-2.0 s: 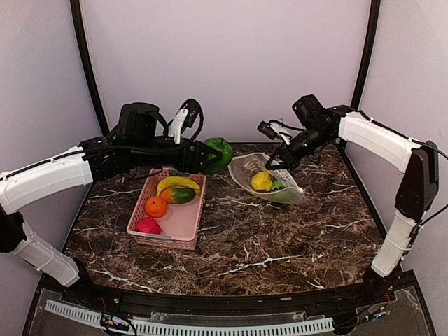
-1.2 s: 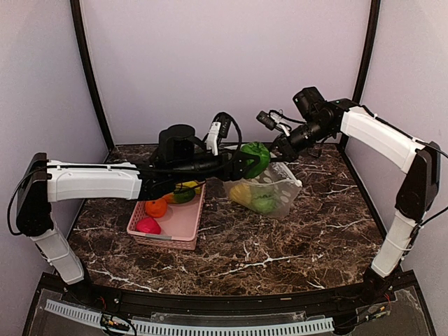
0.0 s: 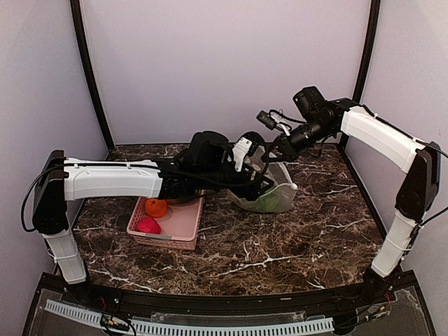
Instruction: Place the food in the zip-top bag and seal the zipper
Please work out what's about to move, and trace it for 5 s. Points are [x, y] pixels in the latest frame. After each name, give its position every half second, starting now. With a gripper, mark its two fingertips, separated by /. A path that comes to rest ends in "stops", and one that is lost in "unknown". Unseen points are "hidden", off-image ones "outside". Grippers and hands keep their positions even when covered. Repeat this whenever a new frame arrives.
green bell pepper: [261, 192] [256, 202] [255, 202] [255, 202] [255, 203] [255, 203] [255, 203] [255, 203] [256, 200] [258, 193] [266, 196]
orange: [156, 207] [156, 207] [156, 207] [156, 207] [156, 207] [156, 207] [158, 208] [158, 203] [171, 181] [213, 142] [238, 159]
clear zip-top bag: [264, 185] [262, 183] [262, 185] [262, 185] [263, 185] [264, 186] [264, 187] [264, 187] [263, 184] [261, 176] [267, 179]
yellow lemon: [244, 195] [238, 197] [238, 197] [238, 197] [238, 197] [238, 197] [238, 197] [238, 197] [237, 195] [233, 189] [242, 194]
small striped toy watermelon: [268, 201] [266, 199] [266, 198] [266, 198] [266, 198] [267, 198] [267, 198] [267, 198] [265, 195] [261, 185] [270, 191]
robot's left gripper: [254, 172]/[273, 185] [216, 129]/[240, 140] [155, 172]/[179, 177] [144, 195]/[168, 201] [145, 203]/[169, 209] [145, 204]/[170, 211] [147, 206]/[170, 213] [149, 203]/[169, 209] [157, 182]/[178, 188] [210, 140]/[226, 143] [236, 161]/[252, 165]
robot's right gripper: [263, 160]/[263, 160] [263, 160]/[263, 160] [263, 163]/[263, 163] [263, 164]/[263, 163] [264, 164]/[264, 164] [264, 165]/[264, 165] [265, 167]/[265, 167] [265, 167]/[265, 167] [265, 163]/[265, 162] [264, 147]/[264, 147] [269, 153]/[269, 153]

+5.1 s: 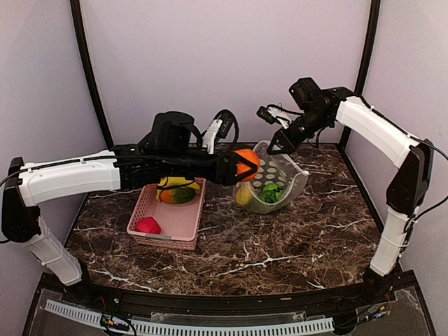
green bell pepper: [269, 197] [264, 197] [261, 198] [261, 200] [261, 200] [261, 198] [261, 200] [262, 202] [260, 200] stops
orange: [245, 165] [267, 172] [268, 176] [268, 178] [272, 181] [286, 194] [285, 195] [284, 197] stops
robot's left gripper: [240, 165]/[256, 170] [261, 172]/[279, 177] [257, 176]/[277, 180] [257, 179]/[277, 183] [261, 177]/[282, 182] [268, 175]/[292, 179] [267, 172]/[288, 179] [231, 194]/[252, 192] [235, 197]/[247, 195] [256, 154]/[256, 153] [244, 179]/[254, 178]
robot's right gripper: [268, 153]/[268, 153] [266, 153]/[267, 153] [266, 155]/[266, 155] [267, 155]/[267, 155] [266, 156]/[267, 156] [267, 157]/[267, 157] [267, 158]/[267, 158] [270, 162]/[270, 162] [268, 164]/[268, 164] [282, 129]/[282, 129] [277, 163]/[277, 163]

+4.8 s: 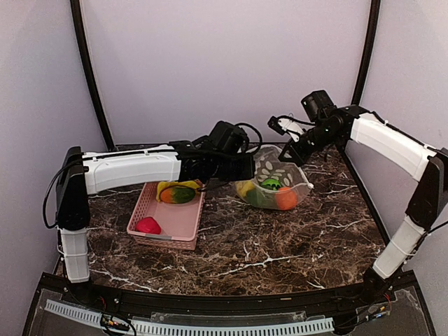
green bell pepper: [256, 198] [262, 204] [267, 209] [271, 211] [270, 211] [270, 211] stops
clear zip-top bag: [273, 180] [271, 187] [271, 192] [273, 193] stops
yellow lemon: [245, 188] [246, 191] [243, 197] stops
robot's left gripper: [250, 170]/[254, 170] [212, 185]/[234, 190] [171, 179]/[192, 187] [166, 187]/[189, 198] [153, 190]/[174, 197] [174, 183]/[190, 188] [172, 186]/[187, 194] [168, 189]/[183, 198] [171, 192]/[185, 202] [168, 192]/[183, 205] [171, 194]/[182, 205]
robot's right gripper: [280, 159]/[280, 159] [271, 163]/[271, 163] [278, 168]/[278, 167] [280, 171]/[280, 171] [280, 172]/[280, 171] [280, 172]/[280, 171] [279, 174]/[280, 173] [279, 175]/[279, 175] stops

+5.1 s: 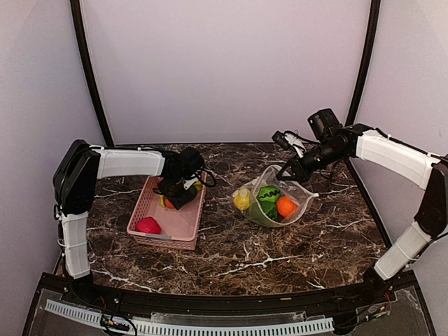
orange: [286, 207] [287, 205] [289, 205] [290, 206] [292, 202] [290, 207] [288, 213] [286, 215] [286, 215] [287, 219] [285, 221]
green and orange mango: [181, 198] [183, 187] [210, 167] [254, 175] [266, 191] [271, 196] [272, 196] [268, 191] [269, 186] [271, 188] [272, 192]
clear zip-top bag: [274, 197] [274, 196] [274, 194] [275, 192] [276, 193] [277, 195] [276, 195] [276, 195] [280, 196] stops
yellow lemon: [244, 200] [244, 200] [244, 202] [250, 197] [265, 180] [265, 182] [263, 187] hidden hidden hidden hidden
small striped toy watermelon: [269, 196] [270, 195] [271, 196] [275, 198] [280, 193] hidden hidden [279, 195] [287, 198] [295, 203] hidden
robot's left gripper: [171, 195]/[181, 205] [174, 192]/[184, 202] [192, 163]/[207, 170] [252, 187]/[266, 198] [251, 200]/[266, 209] [262, 223]/[276, 225] [266, 202]/[278, 194] [263, 203]/[273, 193] [266, 197]/[275, 183] [271, 197]/[281, 180] [274, 195]/[287, 180]
robot's right gripper: [278, 177]/[278, 177] [281, 173]/[281, 173] [280, 169]/[280, 168] [276, 141]/[277, 140] [276, 175]/[277, 175] [276, 170]/[276, 170] [276, 170]/[276, 170] [277, 170]/[277, 170] [273, 173]/[273, 173] [272, 172]/[272, 171] [275, 170]/[275, 169]

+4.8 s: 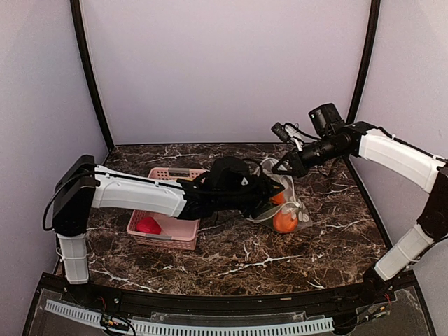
green bell pepper: [265, 209] [266, 210] [268, 208] [270, 197] [267, 202] [267, 210] [266, 212] stops
orange: [285, 221] [287, 221] [289, 218] [292, 200] [286, 209] [288, 211] stops
green and orange mango: [272, 192] [272, 192] [273, 188] [276, 174] [266, 183] [264, 190] [264, 192] [262, 194] stops
clear zip-top bag: [280, 198] [279, 197] [278, 193] [282, 175] [278, 189] [277, 197] [276, 201] [275, 206] [275, 208] stops
yellow lemon: hidden hidden [267, 191] [270, 180] hidden hidden hidden [251, 193] stops
small striped toy watermelon: hidden hidden hidden [281, 188] [280, 192] [280, 195] [281, 197] [280, 202] [279, 204] stops
robot's left gripper: [271, 203]/[283, 188] [250, 203]/[265, 196] [235, 207]/[242, 204] [261, 167]/[262, 167] [259, 182]/[261, 181] [209, 196]/[228, 196] [135, 206]/[162, 210] [134, 216]/[156, 221] [147, 203]/[168, 211] [160, 181]/[177, 189] [160, 180]/[176, 189]
robot's right gripper: [273, 171]/[273, 170] [278, 170]/[278, 170] [278, 172]/[278, 172] [289, 135]/[290, 134] [280, 176]/[281, 176] [280, 178]/[280, 177] [279, 184]/[279, 183] [278, 188]/[278, 188] [278, 192]/[278, 192] stops

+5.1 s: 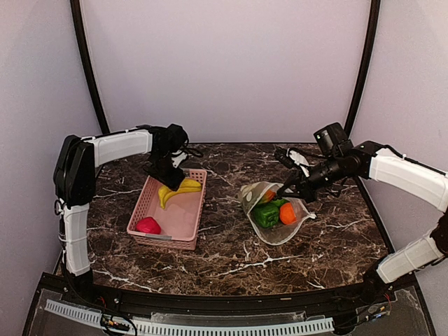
green bell pepper: [266, 216] [266, 216] [267, 215] [272, 207] [291, 185] [283, 198] hidden hidden hidden hidden hidden
orange: [289, 213] [289, 213] [289, 213] [292, 205] [311, 181] [304, 206] [300, 212] [300, 214] [301, 214] [299, 215] [295, 219]
green and orange mango: [262, 197] [262, 197] [263, 195] [267, 186] [287, 164] [282, 181] [279, 185] [281, 187] stops
yellow banana bunch: [177, 188] [176, 189] [174, 188] [194, 184] [213, 196] [248, 210] [275, 211] [282, 201] [286, 199] [279, 197] [279, 189]
clear zip-top bag: [275, 211] [275, 211] [275, 208] [278, 192] [296, 170] [291, 190] [288, 193] [289, 195] [291, 194] [288, 192] [286, 194]
yellow lemon: [249, 194] [249, 194] [249, 194] [253, 191] [274, 171] [281, 176] [279, 179] hidden hidden hidden hidden
small striped toy watermelon: [279, 206] [279, 206] [279, 204] [282, 190] [300, 169] [292, 192] [290, 196] [290, 198] hidden [291, 199] [288, 200]
robot's left gripper: [162, 181]/[177, 190] [165, 189]/[172, 194] [158, 188]/[166, 192] [180, 192]/[188, 193] [199, 204]/[206, 205] [238, 220]/[245, 221] [263, 226]/[271, 224] [273, 218]/[279, 211] [280, 217]/[285, 209] [274, 218]/[278, 210] [273, 204]/[276, 195]
robot's right gripper: [279, 194]/[279, 193] [279, 194]/[279, 194] [278, 195]/[278, 194] [280, 163]/[280, 163] [294, 142]/[294, 141] [288, 173]/[288, 173] [285, 174]/[286, 174] [286, 174]/[286, 174] [290, 172]/[291, 171] [289, 167]/[289, 166] [285, 170]/[285, 170]

